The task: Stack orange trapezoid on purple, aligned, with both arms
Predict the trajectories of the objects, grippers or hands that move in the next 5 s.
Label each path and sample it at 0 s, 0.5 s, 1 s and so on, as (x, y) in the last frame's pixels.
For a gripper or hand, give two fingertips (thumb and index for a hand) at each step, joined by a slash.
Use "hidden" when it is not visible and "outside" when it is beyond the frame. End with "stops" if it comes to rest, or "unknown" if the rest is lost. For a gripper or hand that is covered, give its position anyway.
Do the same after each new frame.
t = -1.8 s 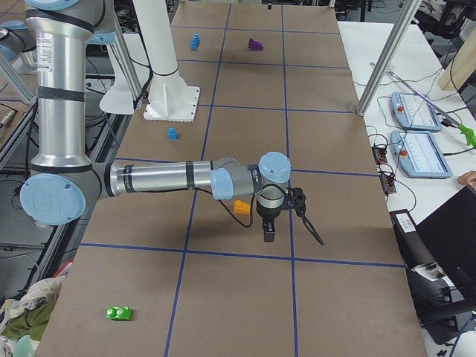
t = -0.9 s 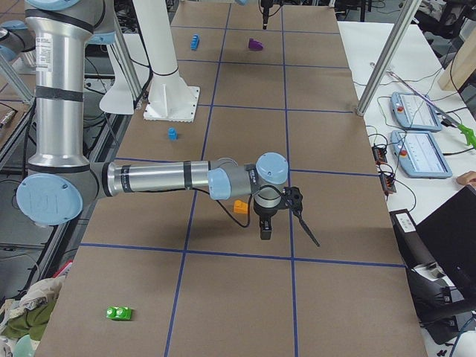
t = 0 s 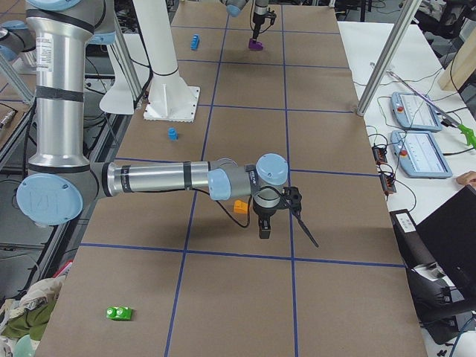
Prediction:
purple trapezoid block: (255, 45) (255, 45) (259, 48) (263, 51) (264, 62) (262, 77) (260, 90) (259, 99) (259, 101) (259, 104) (259, 105)
robot's left gripper: (255, 38)/(253, 44) (255, 40)/(252, 46) (253, 44)/(252, 46) (258, 49)/(258, 51) (263, 63)/(262, 65) (256, 79)/(256, 82) (255, 92)/(255, 96) (256, 100)/(256, 104) stops
robot's right gripper: (260, 212)/(262, 235) (260, 211)/(262, 235) (260, 210)/(262, 233) (263, 203)/(266, 226) (265, 195)/(269, 217) (265, 194)/(269, 217) (265, 195)/(269, 217) stops

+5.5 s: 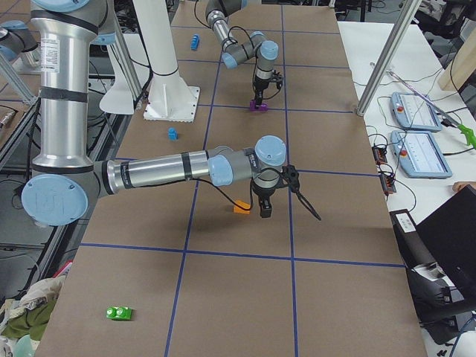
orange trapezoid block: (242, 208) (242, 208) (242, 208) (242, 206) (242, 205) (242, 204) (251, 178) (257, 148) (256, 129) (254, 110) (253, 98)
robot's left gripper: (255, 102)/(255, 109) (259, 95)/(259, 105) (261, 92)/(262, 102) (261, 92)/(262, 102) (261, 92)/(263, 101) (261, 92)/(263, 101) (262, 87)/(264, 96) (260, 66)/(260, 74) (261, 55)/(260, 63) stops
robot's right gripper: (259, 192)/(263, 214) (255, 185)/(260, 206) (252, 182)/(252, 201) (247, 192)/(246, 210) (243, 200)/(241, 218) (240, 204)/(239, 213) (246, 178)/(245, 185) (257, 133)/(256, 139) (248, 97)/(248, 101) (250, 96)/(250, 101) (252, 98)/(252, 102)

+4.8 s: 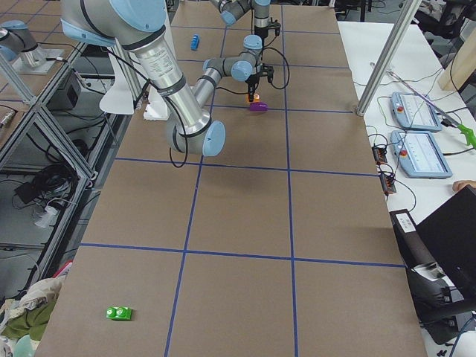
robot's right gripper: (251, 97)/(251, 102) (254, 98)/(254, 102) (254, 97)/(254, 102) (253, 98)/(253, 103) (253, 100)/(253, 104) (253, 100)/(253, 105) (252, 101)/(253, 105) (252, 102)/(253, 106) (252, 96)/(253, 107) (256, 90)/(257, 102) (257, 97)/(258, 110)

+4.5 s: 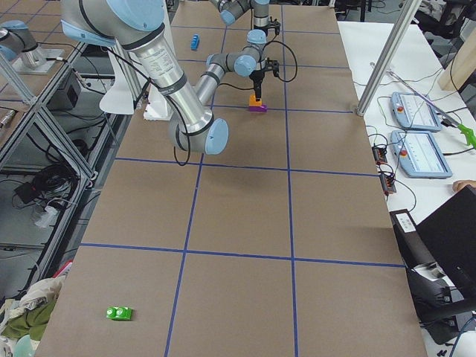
human hand: (458, 190)/(453, 187) (459, 190)/(454, 187) (460, 188)/(455, 184) (450, 187)/(448, 179) (453, 187)/(449, 181) (456, 187)/(451, 184) (459, 187)/(454, 184) stops
robot's left gripper: (260, 53)/(259, 61) (263, 44)/(261, 52) (270, 21)/(267, 28) (277, 5)/(273, 11) (277, 1)/(274, 7) outside/(274, 6) outside/(273, 1) outside/(271, 0) stops
robot's right gripper: (256, 90)/(257, 102) (257, 99)/(258, 112) (264, 140)/(267, 155) (262, 193)/(267, 216) (256, 217)/(260, 243) (256, 219)/(260, 244) (256, 219)/(260, 245) (256, 221)/(260, 247) (256, 222)/(259, 248) (254, 222)/(257, 247) (257, 219)/(260, 244)

